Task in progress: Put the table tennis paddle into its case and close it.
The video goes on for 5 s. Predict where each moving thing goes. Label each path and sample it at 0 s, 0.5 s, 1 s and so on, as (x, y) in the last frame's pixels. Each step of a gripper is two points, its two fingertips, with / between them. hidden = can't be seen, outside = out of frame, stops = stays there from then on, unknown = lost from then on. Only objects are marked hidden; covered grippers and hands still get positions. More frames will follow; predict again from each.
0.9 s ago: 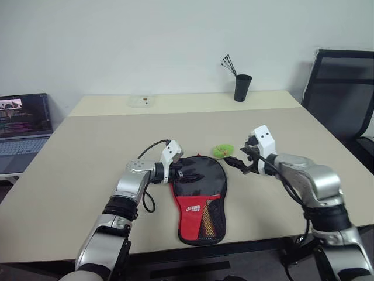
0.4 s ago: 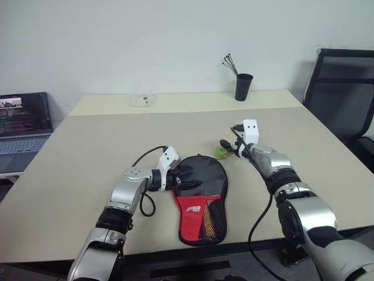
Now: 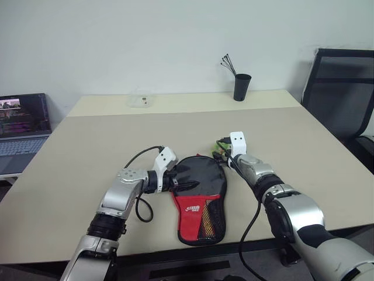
black and red paddle case: (200, 197) (202, 197) (205, 198) (209, 198) (213, 199) (218, 202) (219, 204) (219, 204) stops
green plush zipper charm: (221, 150) (223, 149) (231, 153) (238, 157) (252, 171) (262, 187) (264, 196) (262, 201) (258, 213) (252, 227) (243, 241)
left gripper: (199, 183)/(191, 168) (201, 186)/(192, 170) (207, 190)/(200, 173) (214, 195)/(208, 177) (219, 196)/(214, 178) (224, 196)/(219, 178) (228, 196)/(222, 177) (228, 197)/(223, 179) (231, 202)/(227, 182) (234, 206)/(231, 185) (235, 208)/(232, 187)
right gripper: (213, 153)/(220, 148) (216, 152)/(219, 150) (224, 157)/(227, 156) (232, 162)/(234, 161) (244, 176)/(246, 174) (253, 192)/(256, 191) (256, 202)/(258, 201) (254, 207)/(256, 207) (248, 221)/(251, 220) (242, 237)/(244, 236) (234, 252)/(237, 250)

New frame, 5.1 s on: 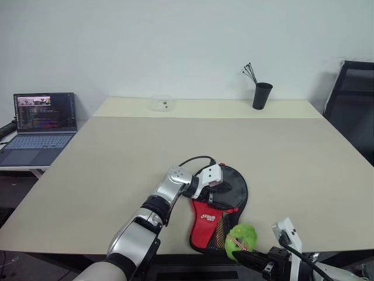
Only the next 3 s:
black and red paddle case: (217, 207) (217, 207) (213, 207) (212, 205) (210, 204) (206, 204) (207, 205)
green plush zipper charm: (241, 242) (241, 266) (231, 263) (225, 263) (234, 261) (230, 264) (231, 264)
left gripper: (235, 208)/(232, 187) (234, 208)/(232, 187) (227, 204)/(222, 184) (192, 199)/(185, 182) (181, 199)/(173, 183) (180, 199)/(171, 184) (183, 196)/(174, 180)
right gripper: (232, 253)/(234, 252) (232, 262)/(240, 251) (242, 207)/(253, 201) (231, 186)/(243, 182) (226, 181)/(237, 177) (223, 177)/(230, 174) (222, 177)/(230, 174)

